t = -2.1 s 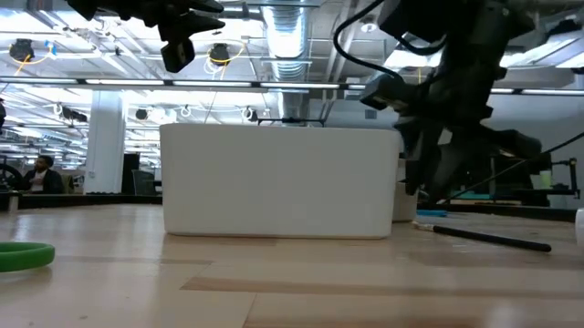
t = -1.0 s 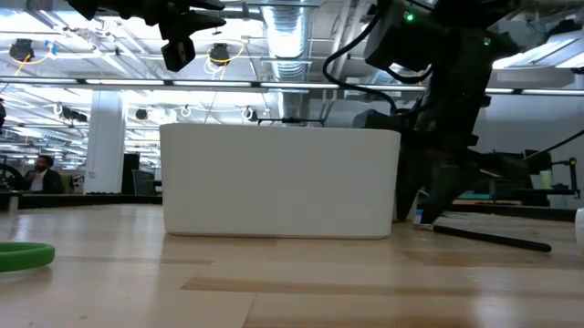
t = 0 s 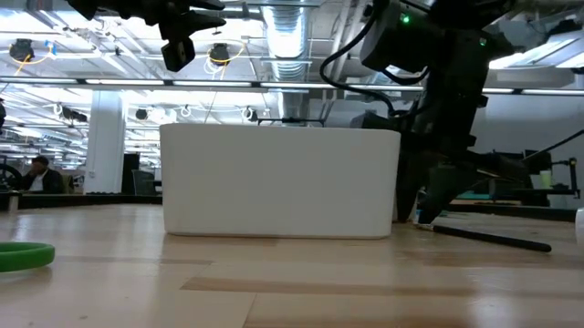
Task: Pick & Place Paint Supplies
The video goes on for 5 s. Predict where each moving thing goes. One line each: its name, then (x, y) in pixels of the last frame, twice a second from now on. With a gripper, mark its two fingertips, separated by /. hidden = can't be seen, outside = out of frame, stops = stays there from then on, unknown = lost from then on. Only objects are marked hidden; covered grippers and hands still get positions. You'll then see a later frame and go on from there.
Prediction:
black paintbrush: (482, 236) (501, 232) (487, 172) (483, 107) (451, 83) (410, 92) (395, 109) (373, 119) (351, 126) hidden hidden
robot's left gripper: (226, 22)/(224, 9) (226, 22)/(224, 9) (226, 22)/(224, 9) (227, 24)/(226, 12) (228, 27)/(228, 16) (230, 32)/(230, 21) (230, 33)/(231, 21) (229, 30)/(231, 18) (225, 21)/(228, 9) stops
robot's right gripper: (416, 239)/(434, 243) (433, 243)/(435, 243) (430, 185)/(430, 185) (434, 106)/(434, 106) (405, 79)/(405, 79) (372, 78)/(372, 78) (361, 90)/(361, 90) (348, 99)/(348, 100) (328, 119)/(328, 119) (326, 156)/(326, 156) (326, 159)/(327, 162)

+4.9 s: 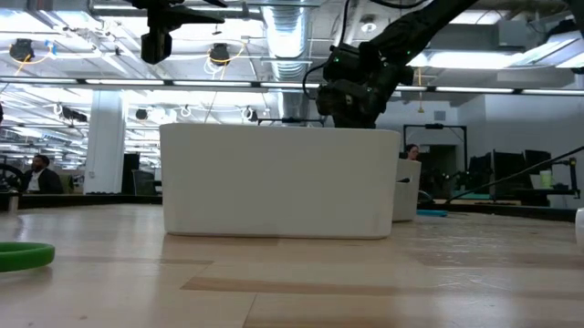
robot's left gripper: (225, 20)/(228, 7) (225, 20)/(227, 7) (225, 20)/(227, 7) (225, 17)/(226, 5) outside outside outside outside outside outside outside
robot's right gripper: (326, 162)/(327, 163) (337, 139)/(340, 148) (365, 146)/(368, 154) (365, 134)/(369, 144) (353, 71)/(359, 83) (355, 45)/(361, 59) (354, 26)/(359, 41) stops

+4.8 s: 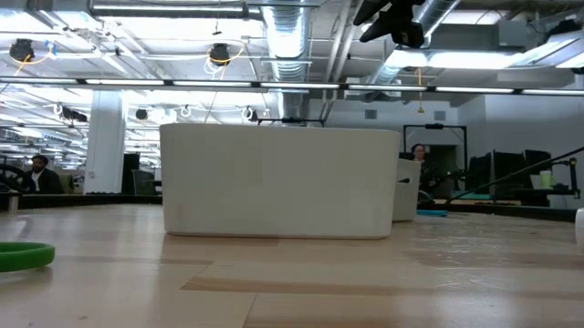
pink scissors: hidden hidden hidden hidden hidden hidden (19, 64) (61, 12) (154, 27) (275, 73) (304, 126)
robot's left gripper: outside outside outside outside outside outside outside outside (165, 14)/(165, 14) (293, 57)/(293, 57) (317, 122)/(317, 122)
robot's right gripper: (355, 26)/(360, 41) (355, 26)/(360, 41) (355, 26)/(360, 41) (355, 26)/(360, 41) (351, 22)/(356, 37) (347, 19)/(352, 34) (351, 11)/(355, 26) (356, 4)/(360, 20) outside/(356, 15) outside/(350, 9) outside/(360, 14)

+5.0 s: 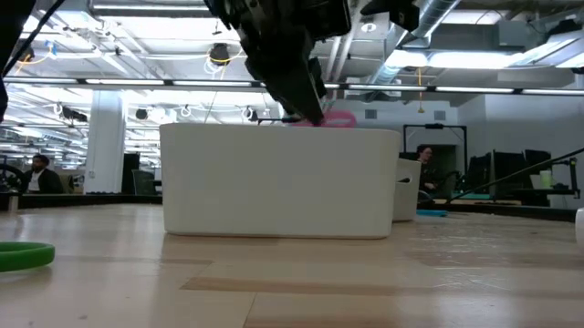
robot's left gripper: (317, 122)/(317, 122) (293, 145)/(293, 145) (283, 170)/(283, 170) (296, 170)/(295, 169) (299, 156)/(297, 152) (290, 84)/(286, 72) outside (20, 92)/outside outside outside outside

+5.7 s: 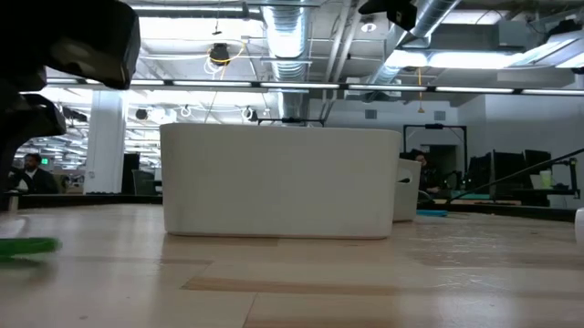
green scissors: (19, 248) (8, 208) (9, 132) (88, 46) (205, 56) hidden hidden hidden hidden hidden hidden
robot's left gripper: outside outside outside (114, 42)/(114, 42) (247, 77)/(247, 77) (298, 98)/(298, 98) (319, 148)/(319, 148) (315, 162)/(315, 162) (316, 161)/(316, 161) (305, 158)/(311, 153) (301, 41)/(304, 32)
robot's right gripper: outside/(359, 12) outside/(358, 12) outside/(358, 14) outside/(358, 14) (358, 10)/(360, 25) stops

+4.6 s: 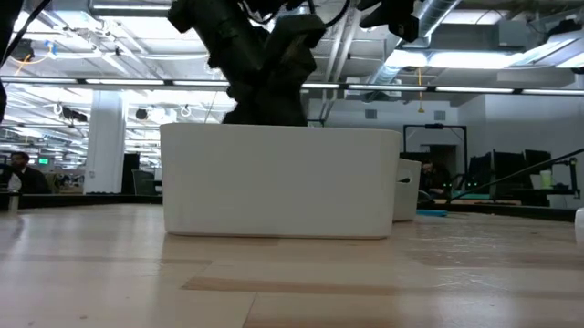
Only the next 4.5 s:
green paint bottle with white cap: (580, 228) (580, 228) (580, 228) (580, 228) (580, 228) (580, 228) (580, 227) (579, 226) (575, 202) (551, 27)
robot's left gripper: (304, 154)/(310, 149) (297, 19)/(300, 9) outside outside outside outside outside outside outside outside
robot's right gripper: (358, 11)/(360, 26) (363, 17)/(365, 32) (410, 33)/(419, 54) (502, 38)/(527, 67) outside outside outside outside outside outside

